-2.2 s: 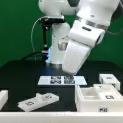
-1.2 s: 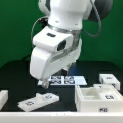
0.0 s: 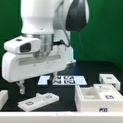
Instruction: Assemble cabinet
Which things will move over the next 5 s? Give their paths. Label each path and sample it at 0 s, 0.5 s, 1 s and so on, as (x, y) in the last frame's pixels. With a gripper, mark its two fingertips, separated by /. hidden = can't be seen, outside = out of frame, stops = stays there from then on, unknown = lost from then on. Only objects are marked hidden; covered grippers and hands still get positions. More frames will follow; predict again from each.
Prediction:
white cabinet door panel: (39, 102) (39, 102) (39, 102) (38, 102) (36, 99) (38, 90) (42, 83) (53, 77) (66, 76) (75, 76) (79, 75)
gripper: (25, 93)/(48, 86) (20, 94)/(43, 88) (23, 102)/(45, 96) (31, 100)/(38, 98) (35, 96)/(36, 96) (37, 86)/(39, 86) (45, 76)/(46, 76) (45, 74)/(46, 73) (68, 71)/(68, 71) (74, 72)/(74, 71) (74, 72)/(73, 71)

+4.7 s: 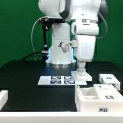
white cabinet door panel: (81, 76) (77, 74) (81, 75) (80, 75) (80, 78) (81, 79) (82, 78) (83, 78) (81, 77) (77, 76) (74, 75)
white cabinet body: (99, 100) (99, 100) (99, 100) (99, 100) (99, 100) (100, 100) (100, 100) (99, 100) (96, 100) (95, 100) (93, 100)
gripper: (81, 72)/(81, 72) (76, 71)/(76, 71) (82, 71)/(82, 70) (79, 72)/(79, 72) (79, 74)/(79, 73) (80, 75)/(80, 75) (82, 74)/(82, 74) (86, 74)/(86, 74) (80, 75)/(79, 74) (79, 75)/(79, 74) (73, 71)/(73, 71)

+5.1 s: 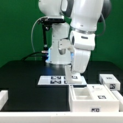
white cabinet door panel: (73, 75) (70, 75) (63, 75) (64, 73) (65, 71) (63, 71) (65, 72) (73, 75) (77, 77) (79, 79) (79, 81)
gripper: (73, 72)/(73, 71) (70, 72)/(70, 71) (63, 72)/(63, 71) (64, 69)/(64, 68) (64, 70)/(64, 69) (61, 68)/(61, 67) (66, 69)/(66, 69) (70, 71)/(70, 71) (76, 74)/(76, 73) (79, 76)/(79, 76) (79, 77)/(79, 77)

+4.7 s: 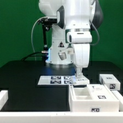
white cabinet door panel: (80, 80) (79, 81) (79, 81) (78, 82) (79, 82) (78, 82) (78, 82) (79, 84) (80, 86) (81, 89) (82, 91)
gripper: (79, 77)/(78, 76) (78, 78)/(78, 77) (78, 78)/(77, 77) (77, 79)/(77, 78) (78, 78)/(78, 78) (77, 79)/(76, 78) (76, 79)/(76, 78) (79, 81)/(79, 80) (79, 81)/(78, 80) (79, 86)/(79, 86) (80, 87)/(79, 87)

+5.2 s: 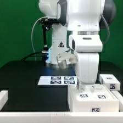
gripper: (81, 89)/(80, 89) (81, 90)/(80, 89) (83, 89)/(80, 84) (83, 88)/(79, 78) (83, 88)/(79, 79) (83, 82)/(79, 74) (83, 82)/(80, 75) (76, 74)/(87, 71) (75, 73)/(96, 71) (75, 75)/(99, 73) (74, 85)/(97, 83)

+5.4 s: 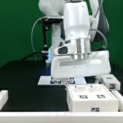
white cabinet door panel: (81, 92) (81, 92) (81, 92) (79, 90) (77, 87) (75, 84) (80, 84) (87, 84) (90, 86) (92, 89) (94, 92)
white cabinet body: (91, 99) (91, 99) (91, 99) (89, 96) (87, 93) (86, 89) (89, 87) (94, 86) (95, 85) (97, 87) (100, 89)
gripper: (70, 92)/(93, 89) (72, 95)/(94, 92) (80, 94)/(86, 93) (81, 86)/(87, 86) (70, 82)/(77, 80) (73, 72)/(80, 70) (77, 65)/(84, 63) (82, 65)/(88, 63) (89, 62)/(97, 60) (94, 65)/(102, 63) (96, 66)/(104, 65)

